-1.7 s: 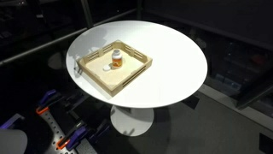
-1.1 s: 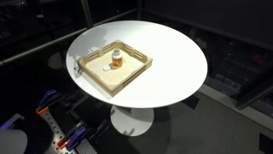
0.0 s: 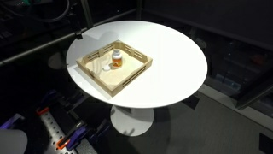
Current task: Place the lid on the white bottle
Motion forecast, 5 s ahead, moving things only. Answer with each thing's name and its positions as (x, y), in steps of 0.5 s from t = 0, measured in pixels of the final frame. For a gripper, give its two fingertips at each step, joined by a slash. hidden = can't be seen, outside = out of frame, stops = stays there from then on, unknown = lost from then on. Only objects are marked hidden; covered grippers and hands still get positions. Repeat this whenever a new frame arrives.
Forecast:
white bottle lid: (107, 68) (107, 68) (107, 68) (107, 68) (107, 68) (107, 68) (108, 68) (108, 67) (107, 63) (106, 54) (110, 47)
gripper: (80, 39)/(75, 29) (93, 54)/(88, 44) (102, 65)/(98, 55) (104, 65)/(99, 55) (105, 69)/(100, 59) (108, 71)/(103, 62) (110, 72)/(105, 64) (109, 69)/(107, 65) (109, 66)/(106, 62) (106, 56)/(104, 51) (110, 49)/(108, 45)

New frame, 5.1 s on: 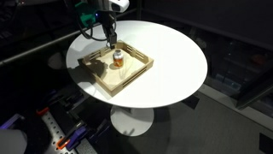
white bottle lid: (111, 46) (117, 48) (118, 50) (119, 51) (119, 51) (118, 51) (118, 51) stops
gripper: (113, 49)/(110, 44) (118, 50)/(116, 45) (120, 52)/(117, 47) (120, 54)/(118, 49) (120, 54)/(117, 50) (119, 53)/(117, 49) (120, 52)/(117, 48) (120, 53)/(117, 48) (120, 53)/(118, 48) (117, 53)/(115, 49) (118, 54)/(115, 50)

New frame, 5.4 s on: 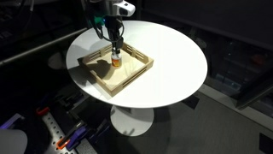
gripper: (118, 54)/(115, 50) (119, 54)/(116, 50) (119, 55)/(115, 49) (117, 54)/(111, 45) (116, 53)/(110, 43) (115, 50)/(109, 41) (117, 48)/(111, 39) (117, 49)/(111, 39) (117, 50)/(110, 40) (117, 48)/(110, 39) (112, 48)/(106, 38)

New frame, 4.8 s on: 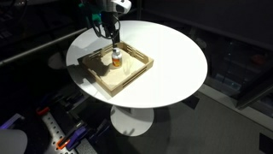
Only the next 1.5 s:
gripper: (115, 48)/(108, 38) (114, 49)/(107, 40) (117, 42)/(107, 34) (115, 34)/(105, 27)

